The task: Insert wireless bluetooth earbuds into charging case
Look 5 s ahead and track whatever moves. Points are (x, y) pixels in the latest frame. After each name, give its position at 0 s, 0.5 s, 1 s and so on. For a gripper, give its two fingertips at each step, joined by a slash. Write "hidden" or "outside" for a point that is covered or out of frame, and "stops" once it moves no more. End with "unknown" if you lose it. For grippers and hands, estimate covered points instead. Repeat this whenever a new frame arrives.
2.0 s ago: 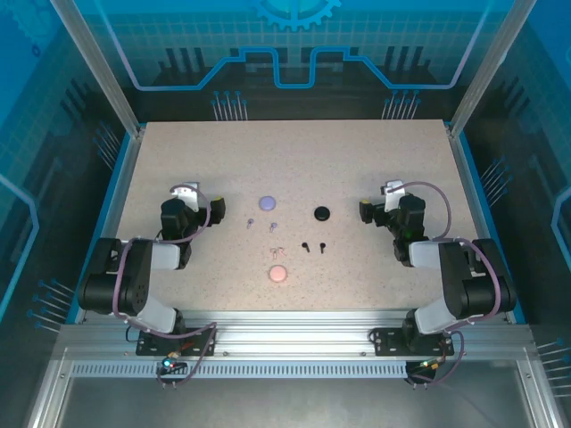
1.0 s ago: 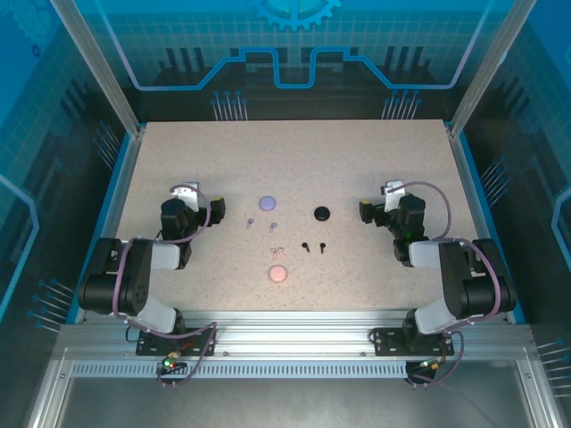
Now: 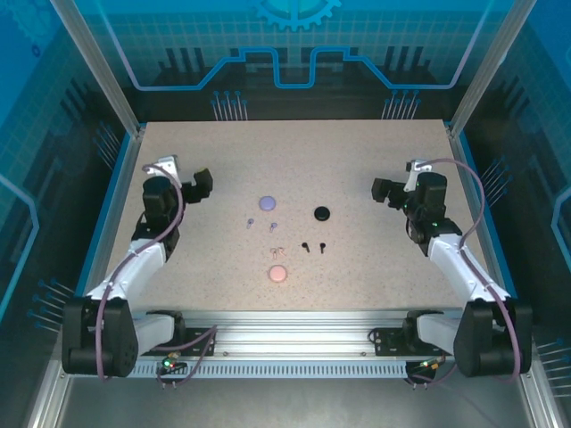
pink round charging case: (277, 274) (277, 274) (277, 274) (277, 274) (277, 274) (277, 274) (277, 274) hidden hidden hidden (280, 199)
robot's left gripper: (168, 175)/(200, 170) (204, 190)/(233, 181) (206, 212)/(233, 199) (189, 215)/(213, 195) (189, 223)/(212, 203) (191, 223)/(214, 204) (193, 222)/(216, 203) (196, 220)/(218, 201) (211, 215)/(232, 200) (238, 207)/(254, 199) (258, 199)/(267, 195)
robot's right gripper: (383, 180)/(412, 187) (335, 212)/(364, 211) (278, 254)/(308, 250) (264, 260)/(292, 262) (266, 267)/(291, 270) (270, 270)/(291, 272) (272, 269)/(287, 271) (268, 262)/(283, 264) (288, 219)/(302, 224) (289, 196)/(301, 205) (279, 190)/(289, 200)

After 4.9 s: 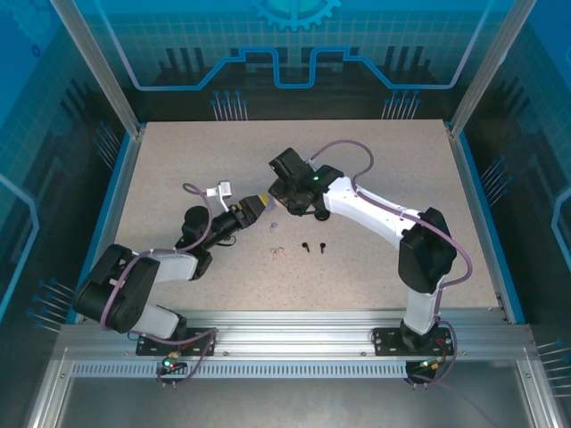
robot's left gripper: (256, 199)/(267, 195) (268, 205)/(276, 202) (272, 200)/(278, 198) (274, 198)/(277, 197) (277, 197)/(279, 196) (277, 197)/(279, 196) (278, 190)/(280, 190) stops
robot's right gripper: (280, 191)/(290, 201) (276, 190)/(285, 200) (275, 190)/(285, 200) (274, 191)/(284, 201) (272, 188)/(288, 205) (287, 164)/(307, 184) (313, 174)/(336, 184) (294, 179)/(311, 179) (285, 189)/(301, 188) (287, 190)/(301, 189) (305, 185)/(319, 187)

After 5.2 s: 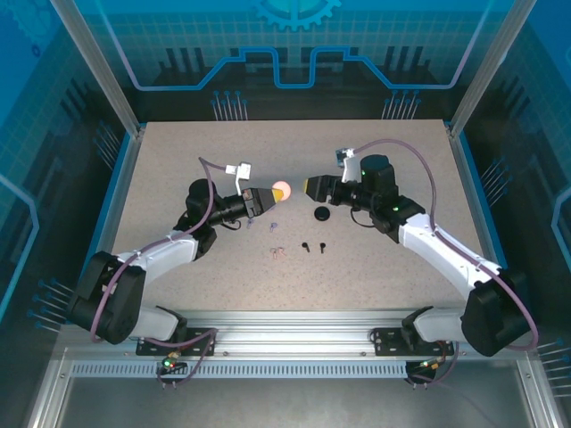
robot's right gripper: (307, 181)/(321, 183) (294, 183)/(312, 194) (279, 178)/(295, 193) (280, 180)/(288, 190) (286, 181)/(293, 191) (287, 182)/(293, 191) (288, 181)/(294, 190) (300, 162)/(314, 182) (308, 171)/(327, 172) (294, 189)/(310, 187) (303, 189)/(315, 189)

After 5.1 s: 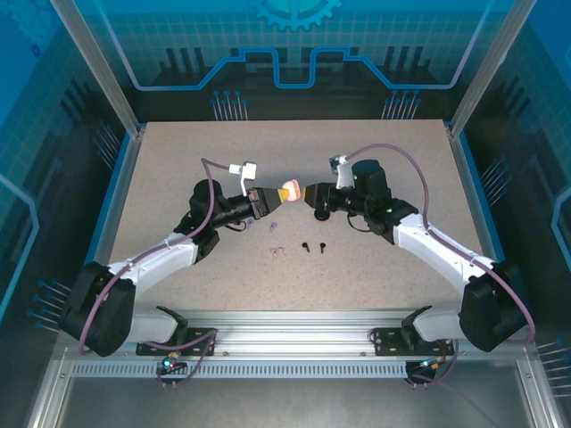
pink round charging case: (291, 190) (291, 187) (291, 185) (290, 183) (289, 182) (287, 181) (286, 177) (289, 159) stops
robot's left gripper: (284, 189)/(286, 189) (284, 184)/(285, 184) (284, 182)/(286, 183) (284, 181)/(286, 182) (283, 182)/(285, 182) (283, 181)/(284, 182) (280, 178)/(283, 180) (261, 166)/(272, 166) (253, 135)/(269, 142) (266, 151)/(275, 158) (275, 167)/(283, 173)
robot's right gripper: (306, 190)/(318, 191) (314, 193)/(324, 196) (306, 190)/(314, 194) (303, 187)/(310, 190) (300, 183)/(306, 187) (298, 181)/(300, 183) (297, 179)/(297, 179) (304, 158)/(304, 158) (308, 152)/(308, 152) (300, 157)/(300, 157) (293, 156)/(293, 156)

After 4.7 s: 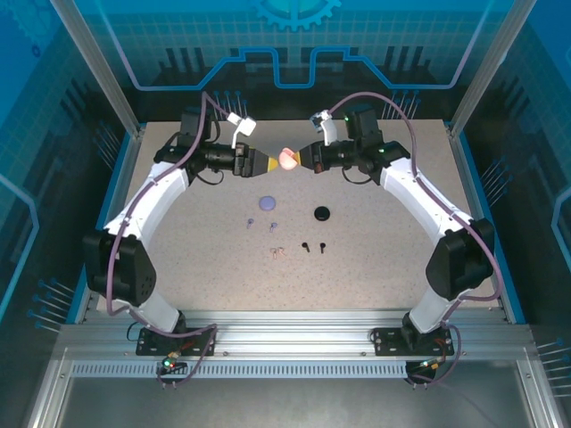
pink round charging case: (288, 159) (285, 160) (282, 162) (280, 164) (271, 165) (253, 171) (237, 181) (230, 188) (227, 186) (225, 185) (223, 184)
robot's left gripper: (270, 159)/(278, 166) (277, 163)/(284, 169) (278, 165)/(283, 169) (280, 167)/(282, 168) (269, 170)/(272, 171) (252, 172)/(255, 174) (231, 182)/(236, 183) (226, 190)/(230, 190) (223, 187)/(228, 187) stops
robot's right gripper: (298, 157)/(298, 157) (292, 157)/(292, 157) (290, 159)/(290, 159) (287, 158)/(293, 157) (295, 164)/(311, 162) (293, 192)/(311, 190) (275, 222)/(295, 219) (261, 250)/(278, 245) (262, 253)/(277, 250) stops

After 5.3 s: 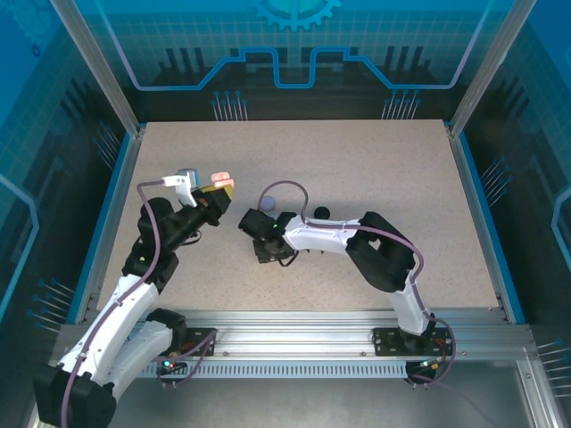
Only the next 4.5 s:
pink round charging case: (223, 183) (223, 183) (223, 182) (226, 182) (233, 181) (248, 183) (262, 181) (270, 180) (274, 181) (276, 182)
pink earbud: hidden hidden hidden hidden hidden hidden (295, 161) (283, 167) (276, 174) (275, 177)
robot's left gripper: (221, 185)/(226, 185) (221, 185)/(226, 185) (222, 184)/(226, 185) (223, 184)/(228, 185) (231, 181)/(236, 183) (247, 184)/(252, 187) (260, 181)/(265, 186) (271, 177)/(275, 183) (276, 179)/(280, 184) (277, 180)/(281, 186)
robot's right gripper: (267, 253)/(278, 251) (269, 252)/(278, 251) (268, 252)/(277, 250) (269, 248)/(271, 248) (276, 224)/(279, 224) (303, 181)/(307, 181) (303, 162)/(306, 161) (286, 169)/(289, 168) (280, 175)/(283, 174) (280, 177)/(282, 176)

